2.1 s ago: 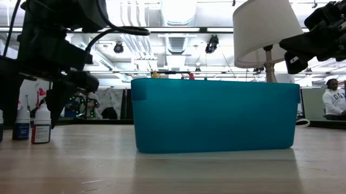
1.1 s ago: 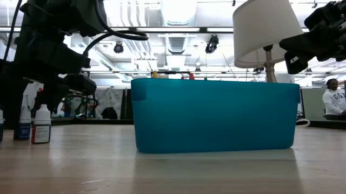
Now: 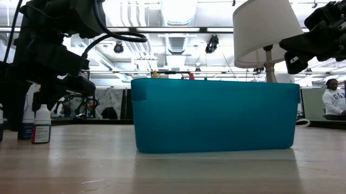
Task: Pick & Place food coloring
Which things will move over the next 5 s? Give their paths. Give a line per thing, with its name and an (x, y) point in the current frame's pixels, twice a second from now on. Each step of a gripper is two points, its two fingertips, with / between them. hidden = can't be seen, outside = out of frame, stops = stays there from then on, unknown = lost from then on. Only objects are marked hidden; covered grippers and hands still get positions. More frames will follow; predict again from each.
blue food coloring bottle: (27, 122) (63, 91) (98, 60) (134, 52) (175, 39) (177, 51) (182, 42) (182, 56) (178, 67) hidden hidden
robot's left gripper: (40, 136)/(27, 136) (49, 125)/(39, 125) (96, 68)/(89, 65) (140, 58)/(136, 56) (181, 42)/(176, 41) (181, 59)/(176, 58) (194, 36)/(190, 34) (184, 65)/(179, 63) (187, 71)/(184, 68) (180, 77)/(177, 73) (174, 105)/(171, 103)

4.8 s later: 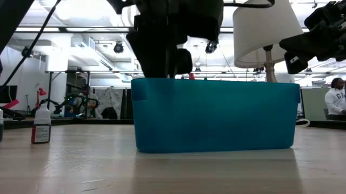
robot's left gripper: (174, 94)/(171, 91) (178, 114)/(176, 113) (173, 128)/(170, 128) (175, 128)/(172, 127) (176, 128)/(171, 126) (170, 94)/(165, 89) (156, 63)/(151, 56) (119, 63)/(110, 55) (81, 91)/(68, 86) (68, 100)/(51, 96) (60, 110)/(42, 107)

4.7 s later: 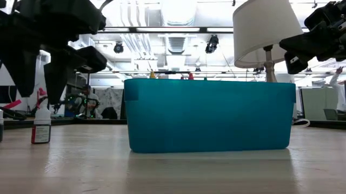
red food coloring bottle: (42, 126) (42, 126) (42, 126) (42, 126) (43, 125) (63, 97) (107, 63) (162, 58) (187, 61) hidden hidden
robot's left gripper: (62, 100)/(43, 96) (63, 114)/(45, 112) (63, 123)/(45, 122) (64, 128)/(46, 127) (63, 129)/(52, 128) (69, 113)/(61, 111) (121, 50)/(116, 47) (173, 52)/(170, 49) (201, 59)/(198, 57) (201, 84)/(199, 83) (206, 107)/(204, 106)

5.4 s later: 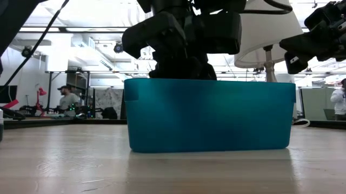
robot's left gripper: (205, 120)/(203, 119) (206, 120)/(203, 120) (205, 107)/(200, 105) (201, 76)/(196, 72) (168, 60)/(162, 54) (93, 58)/(79, 52) (48, 66)/(28, 61) (36, 67)/outside (28, 97)/outside (28, 123)/outside (37, 131)/outside

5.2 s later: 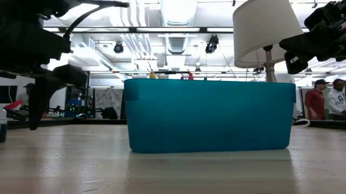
dark green food coloring bottle: (0, 124) (0, 124) (7, 124) (22, 113) (70, 82) (130, 62) (147, 69) (165, 77) (177, 84) hidden hidden
robot's left gripper: (37, 130)/outside (29, 132)/outside (24, 132)/(4, 133) (31, 126)/(19, 126) (84, 74)/(76, 72) (136, 64)/(131, 62) (182, 69)/(179, 68) (186, 80)/(182, 80) (188, 82)/(182, 84) (174, 102)/(168, 103) (170, 106)/(164, 107)

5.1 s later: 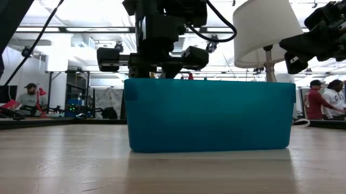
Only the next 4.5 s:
robot's left gripper: (170, 105)/(163, 106) (166, 111)/(159, 112) (166, 117)/(159, 118) (169, 116)/(162, 117) (172, 116)/(160, 118) (172, 111)/(161, 113) (174, 104)/(163, 106) (161, 67)/(151, 67) (123, 42)/(114, 37) (87, 42)/(75, 36)

